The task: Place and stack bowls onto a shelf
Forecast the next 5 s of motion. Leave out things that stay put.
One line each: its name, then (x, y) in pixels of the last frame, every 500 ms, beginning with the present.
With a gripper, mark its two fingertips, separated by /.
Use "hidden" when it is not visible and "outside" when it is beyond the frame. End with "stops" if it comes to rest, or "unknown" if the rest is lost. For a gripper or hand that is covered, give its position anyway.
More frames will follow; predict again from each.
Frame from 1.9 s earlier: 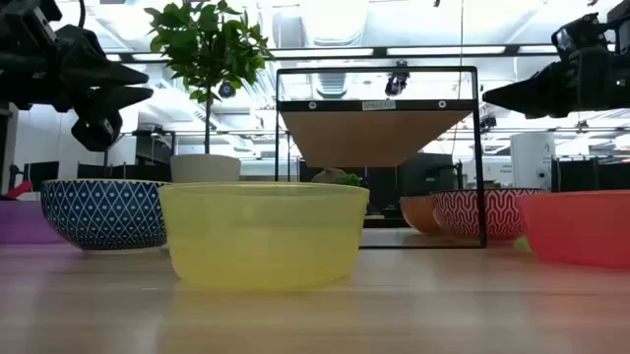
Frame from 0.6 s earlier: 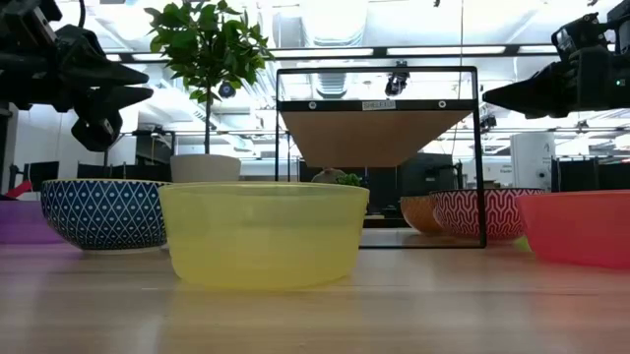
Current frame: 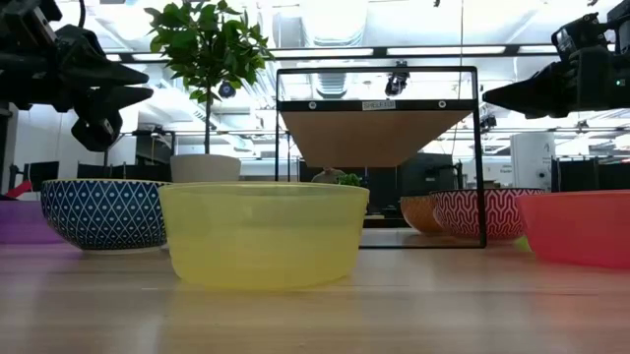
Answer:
robot's left gripper: (150, 93)/(146, 83) (150, 93)/(146, 83) (140, 91)/(133, 80) (6, 33)/outside (113, 9)/outside outside outside outside outside outside outside
robot's right gripper: (484, 120)/(482, 120) (484, 120)/(482, 120) (483, 116)/(481, 116) (488, 54)/(485, 60) (472, 56)/(473, 63) (487, 122)/(492, 123) (433, 147)/(437, 148) (448, 161)/(452, 163) (450, 167)/(454, 169) (449, 186)/(461, 190) (448, 208)/(460, 211)

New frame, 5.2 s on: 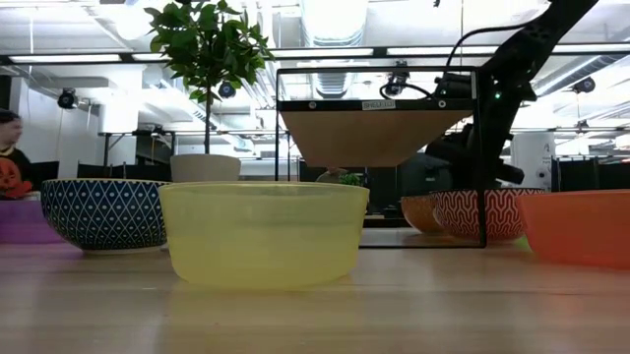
orange ceramic bowl: (436, 214) (442, 181) (426, 118) (392, 91) (368, 110) hidden hidden hidden hidden hidden hidden
robot's left gripper: outside outside outside outside (228, 8)/(229, 6) (228, 9)/(228, 7) (226, 13)/(227, 11) (227, 13)/(227, 11) (225, 18)/(225, 15) (206, 52)/(206, 46) (98, 140)/(101, 138)
robot's right gripper: (453, 213)/(458, 214) (462, 185)/(462, 185) (446, 110)/(446, 110) (403, 101)/(403, 101) (376, 129)/(376, 129) (378, 135)/(378, 135) (377, 135)/(377, 135) (372, 140)/(374, 140) (368, 128)/(377, 132) (365, 78)/(372, 83) (402, 50)/(406, 58)

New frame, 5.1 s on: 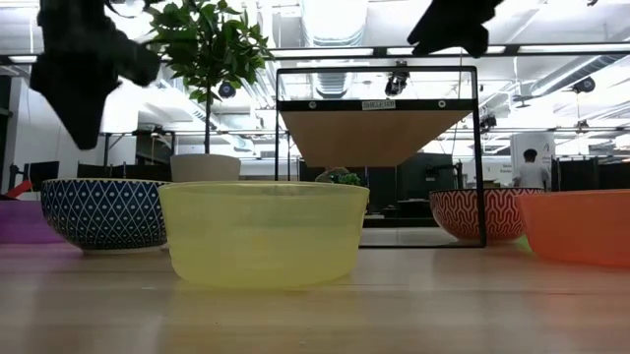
purple plastic bowl: (31, 221) (31, 221) (31, 221) (52, 221) (130, 168) (236, 90) (312, 75) (342, 79) (350, 87) (355, 94) (356, 95)
robot's left gripper: (86, 151)/(89, 150) (87, 180)/(91, 184) (77, 213)/(81, 216) (82, 219)/(82, 220) (132, 153)/(132, 153) (233, 63)/(233, 63) (310, 57)/(310, 57) (338, 66)/(338, 66) (343, 78)/(343, 78) (345, 50)/(347, 47) outside
robot's right gripper: (407, 51)/(411, 60) (411, 44)/(413, 55) (410, 43)/(412, 54) (410, 43)/(412, 54) (423, 57)/(423, 67) (446, 64)/(444, 75) (455, 46)/(449, 59) (463, 36)/(455, 50) (463, 36)/(455, 49) (461, 35)/(452, 48) (461, 48)/(451, 59)

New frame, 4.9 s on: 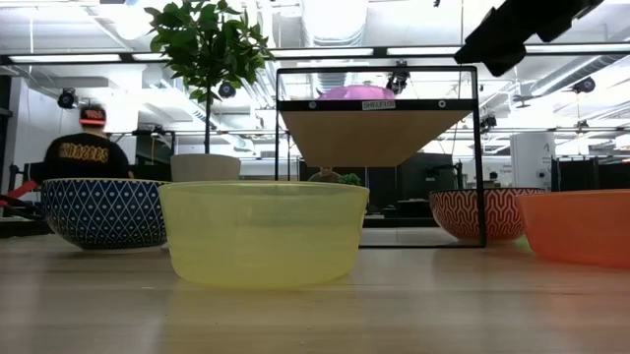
robot's left gripper: outside outside outside outside (231, 31)/(228, 25) (231, 31)/(228, 25) (231, 30)/(228, 24) (233, 35)/(232, 30) stops
robot's right gripper: (462, 55)/(453, 66) outside/(432, 13) outside (411, 9)/(412, 23) (434, 71)/(441, 78) (439, 77)/(446, 83) (475, 111)/(482, 116) (501, 142)/(507, 145) (492, 169)/(494, 172) (481, 187)/(481, 186) (484, 206)/(485, 204)

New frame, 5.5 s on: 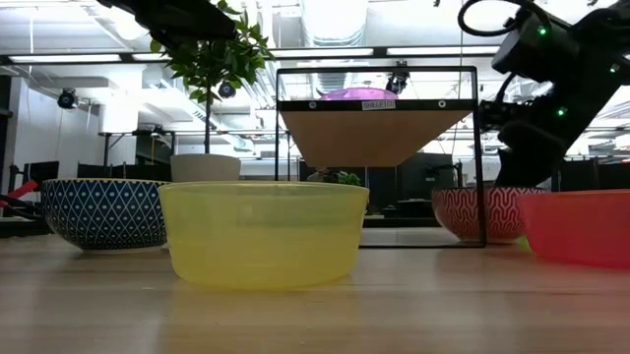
red and white patterned bowl: (490, 214) (480, 166) (471, 118) (432, 87) (374, 69) (358, 104) hidden hidden hidden hidden hidden
robot's right gripper: (486, 215)/(487, 215) (490, 214)/(490, 214) (489, 137)/(490, 137) (450, 77)/(450, 77) (387, 90)/(387, 90) (373, 116)/(373, 116) (373, 122)/(373, 122) (370, 121)/(374, 123) (370, 111)/(377, 114) (379, 125)/(379, 125) (372, 112)/(372, 112)

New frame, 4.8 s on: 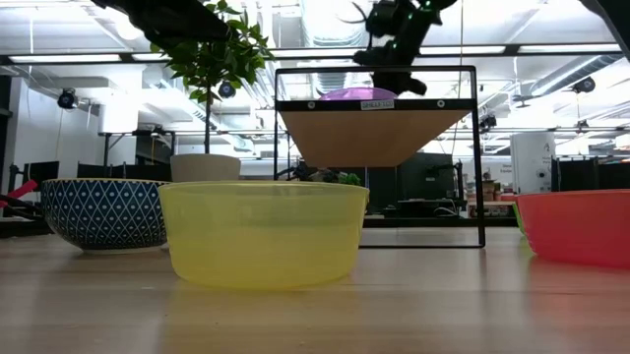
yellow plastic bowl: (264, 234) (264, 234) (264, 234) (264, 234) (264, 234) (264, 234) (264, 234) (264, 234) (257, 232) (263, 163) (287, 63)
robot's left gripper: (227, 36)/(225, 31) (227, 37)/(225, 32) (227, 37)/(225, 32) (192, 62)/(188, 51) (109, 24)/(104, 12) (163, 7)/outside (206, 128)/(175, 119) (216, 165)/(171, 161) (202, 200)/(177, 199) (209, 134)/(208, 134) outside
robot's right gripper: (375, 114)/(375, 114) (373, 128)/(373, 129) (359, 107)/(359, 107) (350, 41)/(350, 42) outside outside outside outside outside outside outside

